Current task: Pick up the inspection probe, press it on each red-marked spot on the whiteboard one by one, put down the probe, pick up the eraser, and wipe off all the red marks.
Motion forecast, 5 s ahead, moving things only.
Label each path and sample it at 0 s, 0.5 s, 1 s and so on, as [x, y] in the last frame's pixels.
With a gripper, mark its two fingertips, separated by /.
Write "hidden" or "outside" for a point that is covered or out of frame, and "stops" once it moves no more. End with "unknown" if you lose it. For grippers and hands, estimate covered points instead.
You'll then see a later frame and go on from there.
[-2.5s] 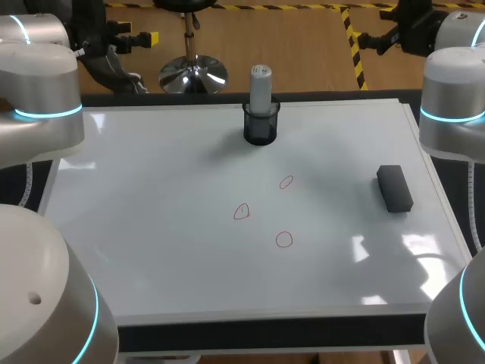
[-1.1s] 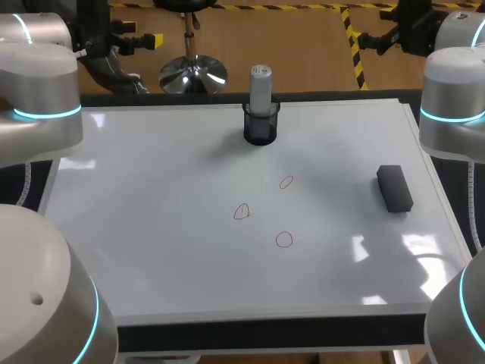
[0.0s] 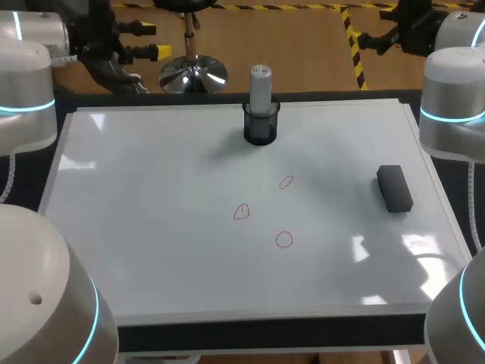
robot's left gripper: [157, 29]/[170, 46] [169, 34]/[176, 53] [179, 35]/[181, 56] [193, 45]/[192, 66] [205, 52]/[203, 73] [216, 55]/[217, 76] [229, 62]/[231, 83] [240, 69]/[241, 90] [250, 75]/[249, 96] [259, 79]/[257, 99] [266, 82]/[263, 101]

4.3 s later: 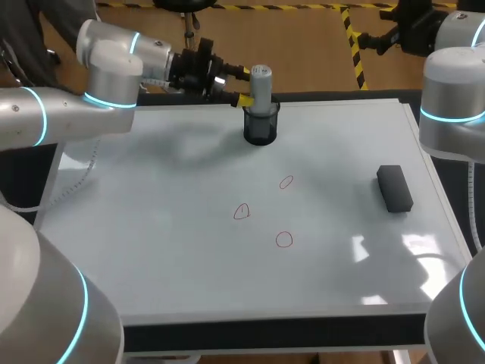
grey inspection probe: [261, 102] [261, 102] [261, 102] [261, 102] [261, 100] [261, 99] [261, 99] [263, 96] [266, 90] [268, 79] [269, 67]
robot's left gripper: [256, 78]/[254, 98] [263, 81]/[260, 101] [271, 82]/[267, 101] [273, 86]/[268, 105] [272, 90]/[269, 101] [272, 91]/[269, 102] [272, 91]/[269, 102] [272, 91]/[269, 102] [280, 81]/[275, 94] [281, 70]/[276, 84] [283, 58]/[278, 73]

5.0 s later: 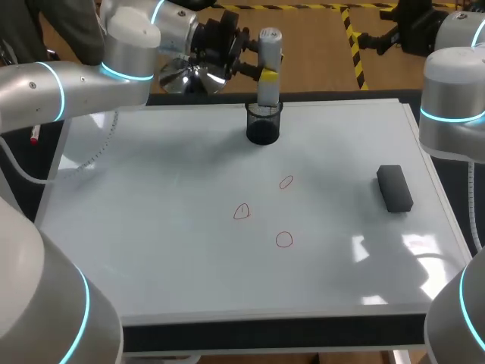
grey inspection probe: [269, 67] [268, 55] [260, 52] [254, 57] [248, 63] [248, 63] [248, 63] [244, 69] [241, 94] [238, 116] [233, 134]
robot's left gripper: [283, 58]/[278, 73] [282, 47]/[277, 62] [274, 43]/[269, 60] [269, 49]/[264, 67] [263, 53]/[259, 70] [263, 53]/[259, 70] [263, 53]/[259, 70] [260, 59]/[255, 77] [258, 80]/[253, 99] [252, 105]/[247, 125] [243, 127]/[238, 145]

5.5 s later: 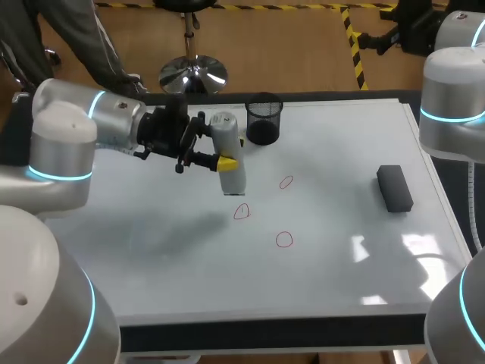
grey inspection probe: [229, 152] [231, 163] [232, 172] [233, 178] [234, 182] stops
robot's left gripper: [244, 142]/[238, 160] [247, 153]/[241, 171] [247, 162]/[242, 179] [248, 169]/[243, 186] [251, 172]/[246, 189] stops
robot's right gripper: [352, 34]/[376, 15] [352, 34]/[376, 15] [352, 34]/[376, 15] [352, 34]/[376, 15] [352, 34]/[376, 15] [352, 34]/[376, 15] [352, 34]/[376, 15] [352, 34]/[376, 15] [347, 35]/[370, 11] [355, 37]/[381, 10] [364, 41]/[392, 17]

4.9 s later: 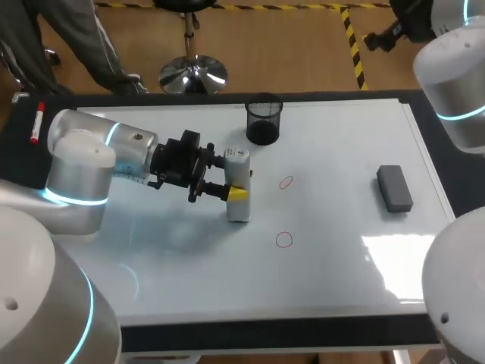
robot's right gripper: [363, 38]/[391, 13] [377, 40]/[404, 22] [388, 51]/[414, 37] [391, 51]/[417, 37] [392, 51]/[419, 37] [395, 64]/[428, 54] [404, 78]/[441, 70] [403, 90]/[443, 82] [404, 102]/[443, 97] [407, 106]/[446, 102] [407, 106]/[446, 102]

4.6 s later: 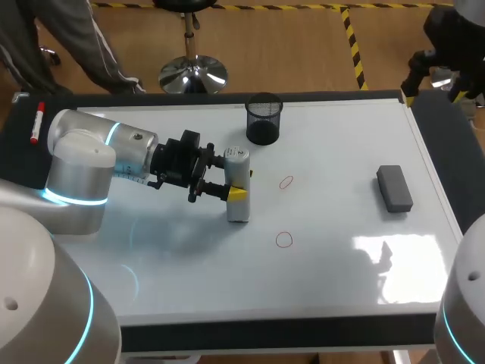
robot's right gripper: [407, 106]/[446, 102] [407, 106]/[446, 102] [403, 113]/[445, 110] [401, 132]/[442, 131] [390, 146]/[429, 145] [386, 158]/[423, 157] [386, 170]/[423, 169] [382, 179]/[418, 179] [381, 186]/[417, 186] [379, 192]/[414, 191] [385, 195]/[404, 194]

